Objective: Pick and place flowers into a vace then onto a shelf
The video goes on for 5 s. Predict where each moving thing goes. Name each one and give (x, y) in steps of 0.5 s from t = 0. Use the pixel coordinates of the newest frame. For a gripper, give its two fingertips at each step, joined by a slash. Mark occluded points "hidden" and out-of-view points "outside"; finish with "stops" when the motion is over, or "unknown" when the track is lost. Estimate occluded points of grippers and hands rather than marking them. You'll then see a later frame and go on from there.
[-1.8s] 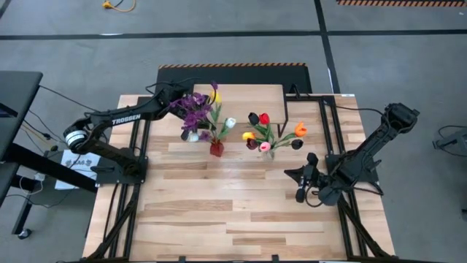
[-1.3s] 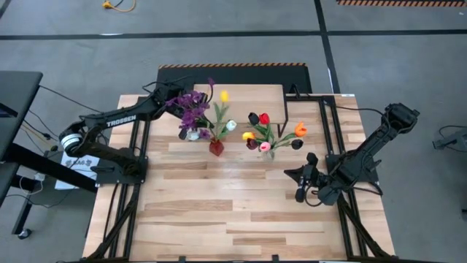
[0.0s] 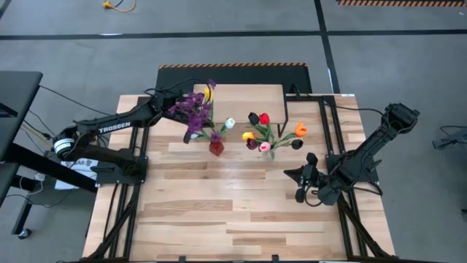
purple flower stem: (196, 111) (182, 108) (177, 107) (177, 106) (178, 107) (180, 109) (179, 111) (183, 112) (192, 114) (201, 115) (194, 119)
robot's left gripper: (216, 125)/(216, 125) (202, 117)/(202, 117) (203, 119)/(203, 119) (204, 120)/(204, 120) (206, 123)/(206, 123) (207, 124)/(207, 124) (207, 125)/(207, 125) (207, 125)/(206, 127) (207, 122)/(206, 126) (208, 121)/(208, 122) (200, 118)/(200, 118)

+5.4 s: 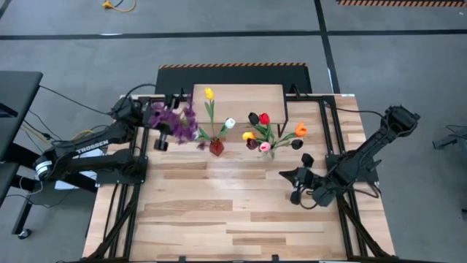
purple flower stem: (179, 124) (173, 149) (167, 174) (168, 195) (171, 204) (177, 205) (182, 208) (188, 204) (191, 196) (202, 191) (213, 190)
robot's left gripper: (190, 126)/(190, 126) (187, 150)/(187, 150) (182, 178)/(182, 178) (180, 196)/(180, 196) (183, 209)/(183, 209) (188, 206)/(188, 206) (191, 209)/(191, 209) (189, 210)/(184, 216) (188, 209)/(178, 219) (183, 202)/(173, 213) (180, 205)/(171, 215)
robot's right gripper: (280, 172)/(280, 172) (259, 178)/(259, 178) (227, 185)/(227, 184) (203, 200)/(206, 195) (186, 205)/(192, 193) (178, 218)/(181, 201) (177, 207)/(179, 200) (180, 203)/(180, 203) (187, 196)/(187, 196) (197, 189)/(197, 189) (209, 191)/(209, 191)

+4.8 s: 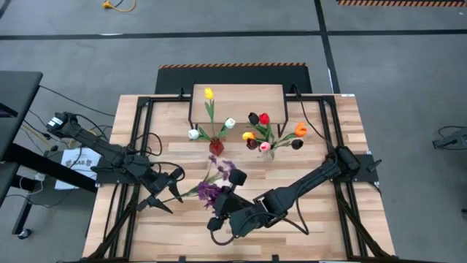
purple flower stem: (208, 188) (222, 187) (230, 159) (221, 131) (213, 121) (211, 120) (209, 120) (207, 121) (207, 121) (205, 124) (203, 128)
robot's left gripper: (182, 204)/(172, 213) (181, 204)/(173, 214) (184, 198)/(178, 209) (185, 197)/(178, 209) (186, 192)/(181, 204) (186, 192)/(181, 205) (186, 190)/(180, 203) stops
robot's right gripper: (204, 187)/(204, 187) (215, 192)/(215, 192) (221, 164)/(221, 164) (224, 130)/(224, 130) (216, 133)/(216, 133) (215, 132)/(215, 132) (212, 125)/(212, 125) (210, 126)/(210, 125) (209, 125)/(209, 125) (209, 129)/(208, 127) (211, 133)/(209, 124)

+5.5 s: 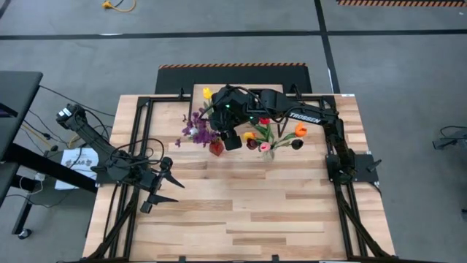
robot's left gripper: (184, 188)/(179, 201) (184, 188)/(179, 201) (183, 184)/(178, 197) (170, 158)/(167, 172) (169, 156)/(166, 170) (170, 157)/(166, 169) (170, 156)/(166, 168) (170, 158)/(167, 171) (171, 161)/(167, 173) (171, 162)/(167, 175) (171, 166)/(166, 178)
robot's right gripper: (213, 136)/(209, 123) (218, 139)/(214, 126) (226, 126)/(223, 110) (269, 84)/(280, 69) (291, 118)/(298, 105) (307, 161)/(313, 148) (300, 171)/(306, 160) (281, 174)/(288, 165) (268, 169)/(277, 162) (264, 163)/(275, 155) (264, 155)/(277, 148)

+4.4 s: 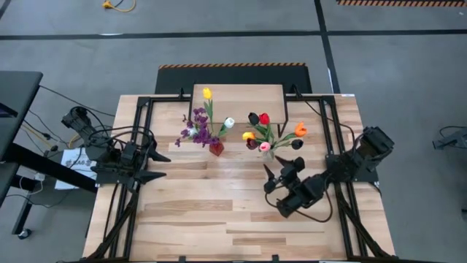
clear vase with colorful tulips: (269, 139) (269, 139) (269, 139) (269, 139) (269, 139) (269, 138) (270, 137) (269, 138) (270, 138) (275, 135) (278, 130)
robot's right gripper: (264, 164)/(275, 156) (263, 156)/(276, 148) (265, 154)/(278, 147) (265, 151)/(278, 144) (263, 147)/(277, 140) (264, 142)/(277, 136) (265, 142)/(275, 137) stops

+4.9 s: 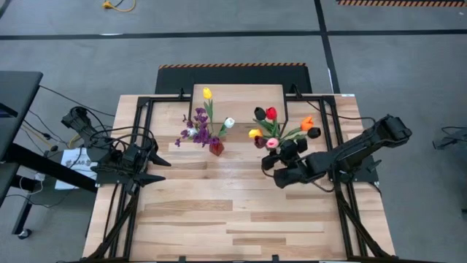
clear vase with colorful tulips: (279, 133) (277, 116) (274, 96) (264, 77) (259, 69) (257, 69) (258, 69) (259, 70) (261, 72) (263, 73) (264, 75)
robot's right gripper: (268, 140)/(275, 137) (266, 130)/(273, 124) (260, 110)/(266, 103) (258, 98)/(263, 93) (256, 93)/(261, 88) (257, 96)/(262, 91) (257, 97)/(262, 93) (254, 94)/(260, 89) (256, 92)/(261, 88) (256, 95)/(262, 90) (254, 100)/(262, 94)

